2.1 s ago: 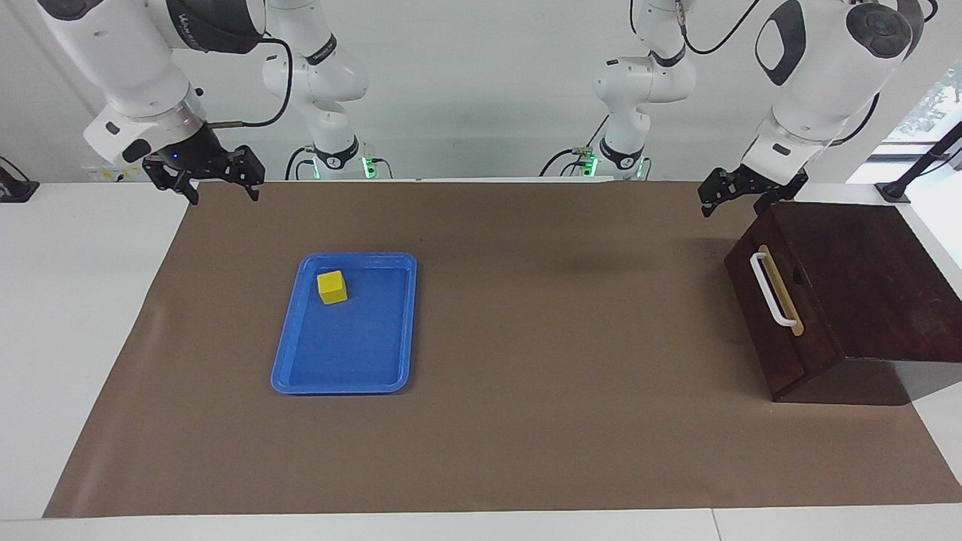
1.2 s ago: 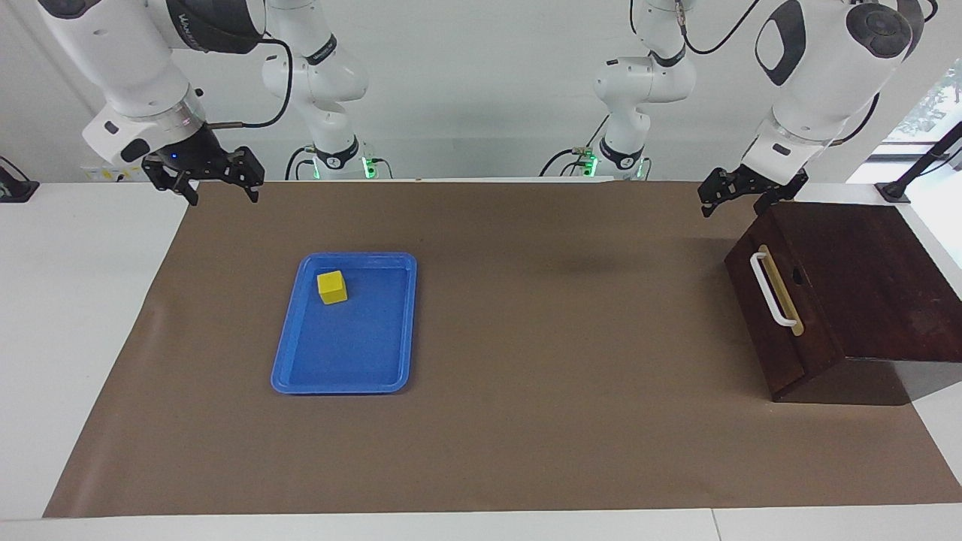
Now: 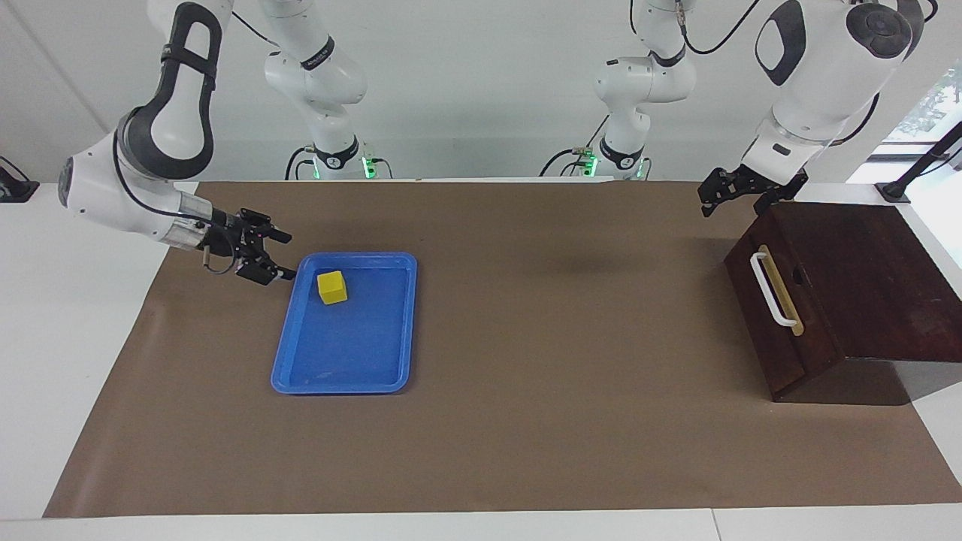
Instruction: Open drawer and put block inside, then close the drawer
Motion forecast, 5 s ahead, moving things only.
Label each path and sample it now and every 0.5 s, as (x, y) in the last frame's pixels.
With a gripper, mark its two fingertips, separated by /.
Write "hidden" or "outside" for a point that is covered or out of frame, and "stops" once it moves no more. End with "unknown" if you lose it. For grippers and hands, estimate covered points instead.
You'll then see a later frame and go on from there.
yellow block: (332, 287) (332, 287) (332, 287) (332, 287) (332, 287) (332, 287) (333, 291) (334, 298) (351, 290) (362, 286) (360, 287)
wooden drawer with white handle: (815, 295) (815, 295) (815, 295) (815, 295) (815, 295) (815, 295) (812, 295) (808, 295) (794, 295) (777, 293) (764, 292)
robot's left gripper: (708, 213)/(756, 210) (708, 215)/(757, 213) (719, 237)/(773, 231) (721, 282)/(775, 277) (737, 299)/(789, 291) (735, 304)/(784, 295) (727, 306)/(776, 298) (719, 307)/(768, 299) (699, 307)/(747, 301) (676, 304)/(723, 300) (663, 302)/(709, 298)
robot's right gripper: (289, 241)/(294, 274) (312, 263)/(316, 299) (316, 273)/(321, 308) (318, 274)/(324, 306) (321, 273)/(328, 304) (321, 273)/(329, 304) (326, 280)/(331, 300) (324, 289)/(328, 307) (344, 280)/(348, 302) (358, 275)/(362, 298) (354, 276)/(357, 299)

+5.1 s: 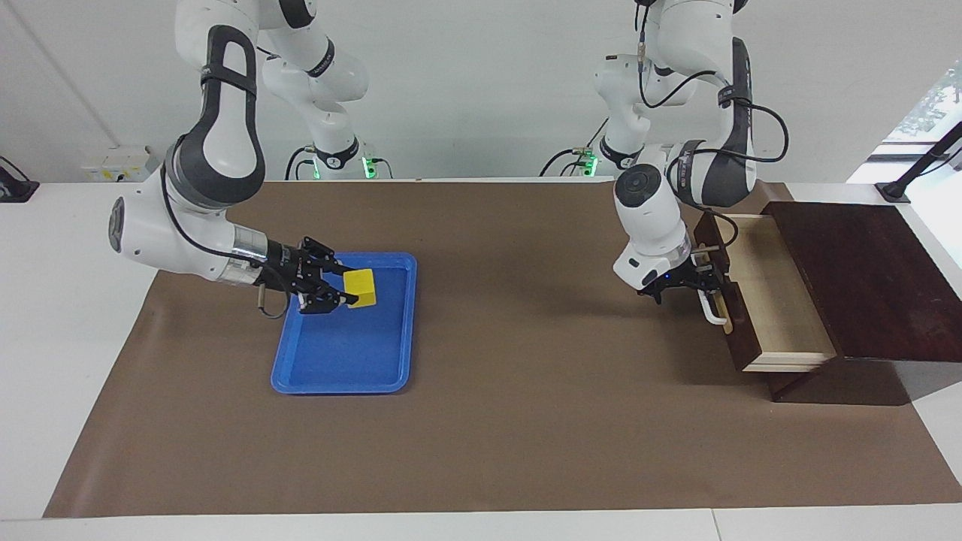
yellow block: (359, 287) (359, 287) (359, 287) (376, 281) (433, 269) (490, 264) (514, 269) (527, 268) (538, 264) stops
robot's left gripper: (662, 302)/(708, 298) (659, 295)/(707, 292) (642, 275)/(693, 269) (605, 287)/(637, 260) (600, 295)/(604, 255) (585, 293)/(579, 252) (570, 287)/(563, 247) (562, 284)/(557, 244) (561, 288)/(555, 248) (553, 287)/(549, 248) (552, 283)/(548, 260)
robot's right gripper: (354, 276)/(356, 299) (354, 276)/(356, 299) (353, 276)/(356, 300) (360, 274)/(364, 297) (428, 255)/(433, 279) (491, 247)/(495, 271) (505, 258)/(506, 282) (522, 255)/(524, 278) (533, 248)/(536, 271) stops

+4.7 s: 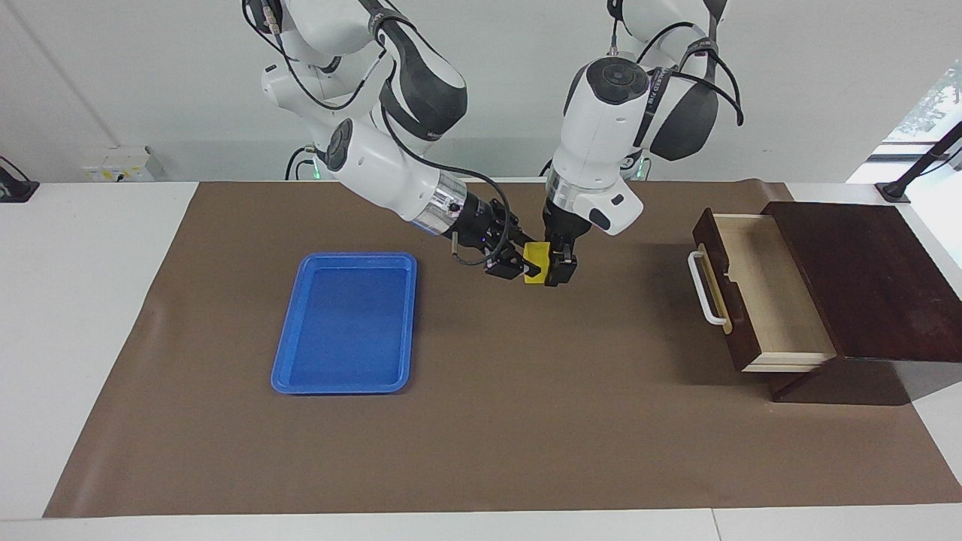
yellow block: (541, 263) (541, 263) (541, 265) (558, 268) (636, 278) (730, 273) (763, 271) (755, 273) (749, 278) stops
robot's left gripper: (552, 285)/(548, 254) (551, 283)/(548, 260) (554, 285)/(548, 262) (566, 287)/(561, 263) (658, 302)/(652, 277) (763, 294)/(759, 269) (770, 291)/(766, 268) (765, 291)/(760, 269) (759, 297)/(752, 276) (756, 298)/(748, 277) (768, 303)/(753, 267)
robot's right gripper: (534, 248)/(537, 271) (534, 249)/(536, 272) (531, 238)/(533, 277) (483, 258)/(476, 303) (359, 261)/(361, 301) (291, 237)/(320, 259) (226, 204)/(276, 209) (208, 185)/(262, 181) (198, 197)/(254, 194) (193, 190)/(250, 187) (197, 189)/(253, 188)

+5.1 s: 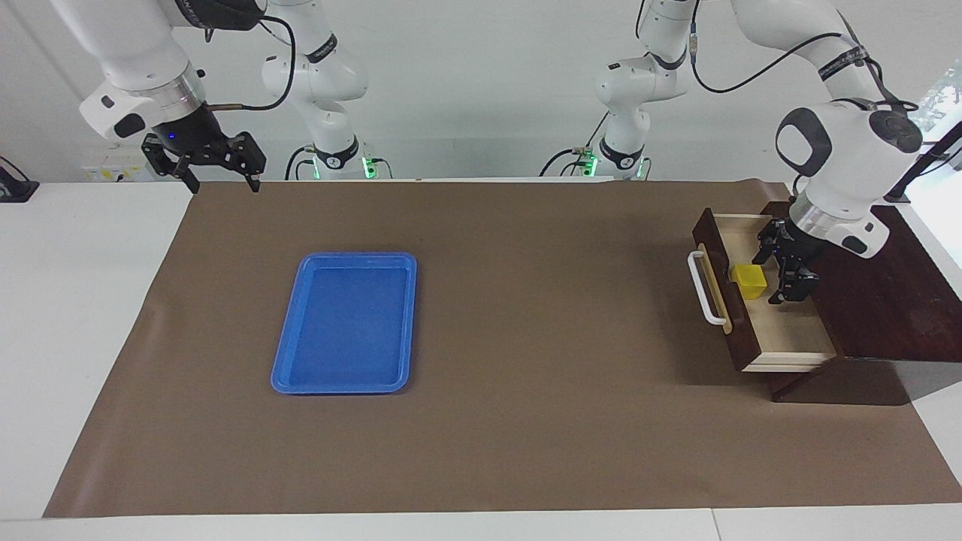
wooden drawer with white handle: (762, 292) (762, 292) (762, 292) (762, 292) (771, 292) (804, 294) (814, 295) stops
robot's left gripper: (775, 301)/(758, 265) (746, 290)/(736, 252) (705, 295)/(705, 257) (705, 297)/(708, 257) (726, 297)/(726, 258) (780, 298)/(774, 259) (790, 298)/(783, 259) (756, 304)/(754, 265) (723, 276)/(756, 252) (724, 218)/(773, 208) (704, 217)/(750, 207)

